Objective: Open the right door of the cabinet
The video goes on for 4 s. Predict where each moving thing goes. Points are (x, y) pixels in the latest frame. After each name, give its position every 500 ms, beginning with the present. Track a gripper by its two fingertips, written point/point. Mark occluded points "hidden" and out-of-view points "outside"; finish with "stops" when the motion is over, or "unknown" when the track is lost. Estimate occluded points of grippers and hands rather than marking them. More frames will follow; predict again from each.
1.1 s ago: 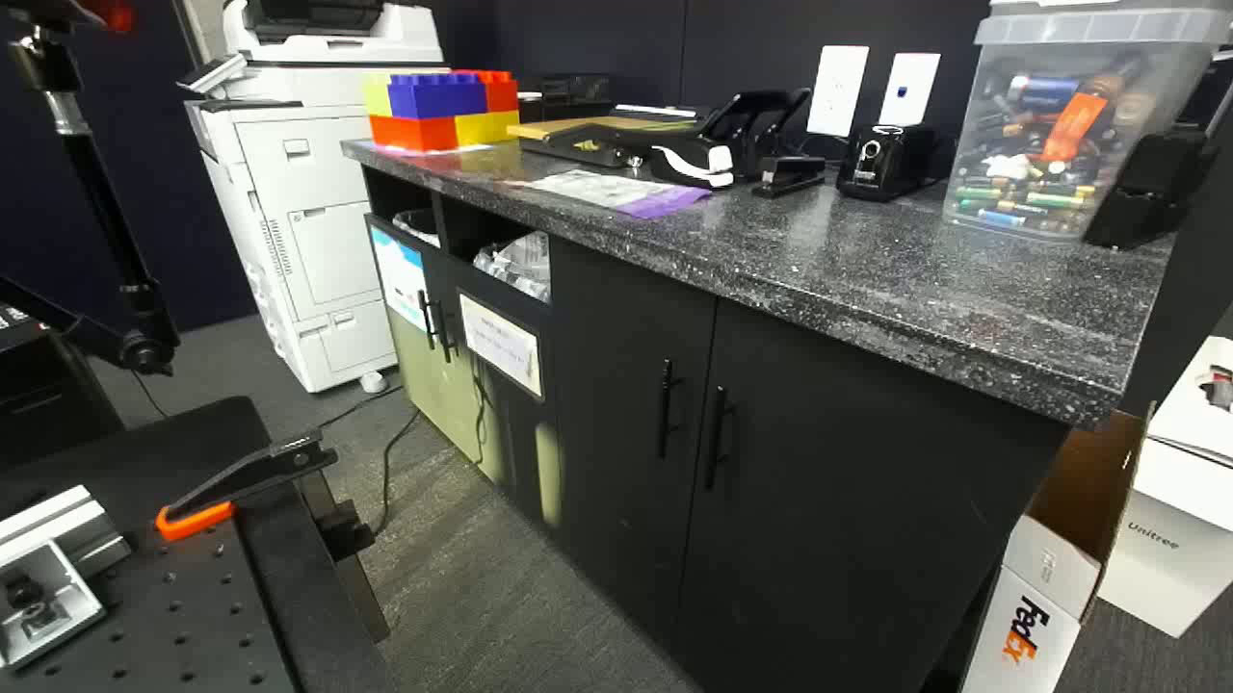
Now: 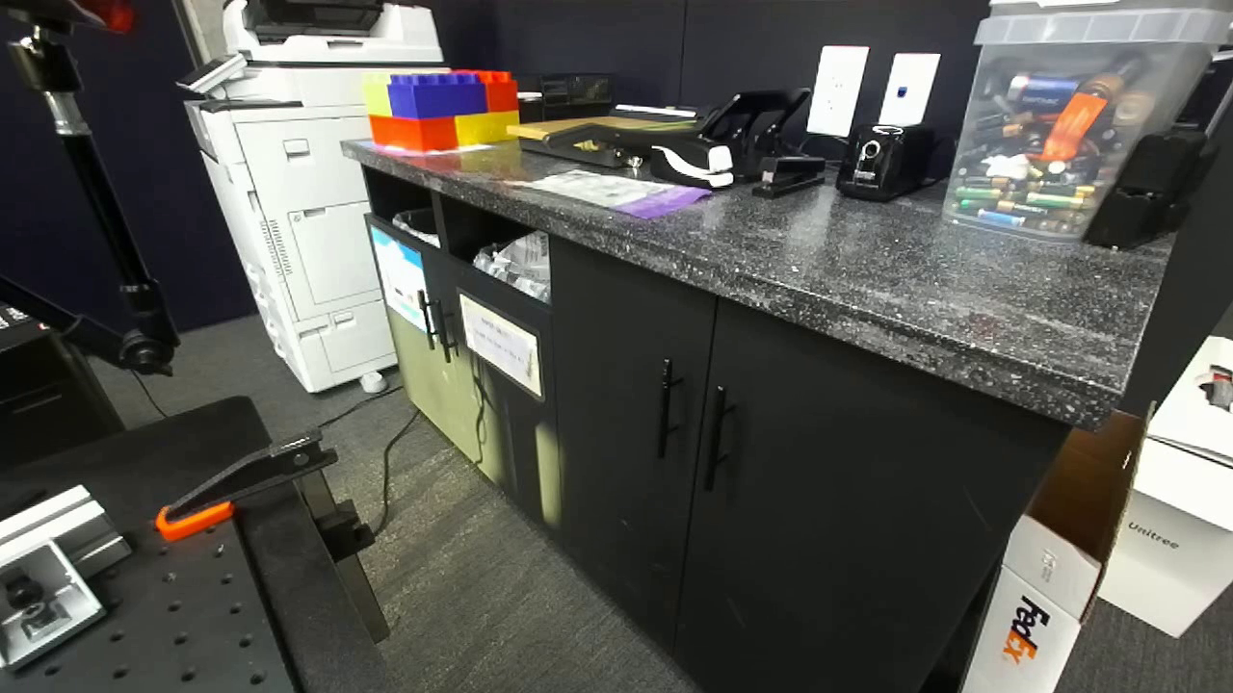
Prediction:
gripper: outside/(301, 21) (514, 196)/(446, 184) (643, 489)/(556, 436) (733, 568)/(652, 519) (737, 519)/(669, 481) (755, 494)/(691, 458) (750, 474)/(690, 442) (736, 458)/(700, 440) (727, 457)/(718, 452)

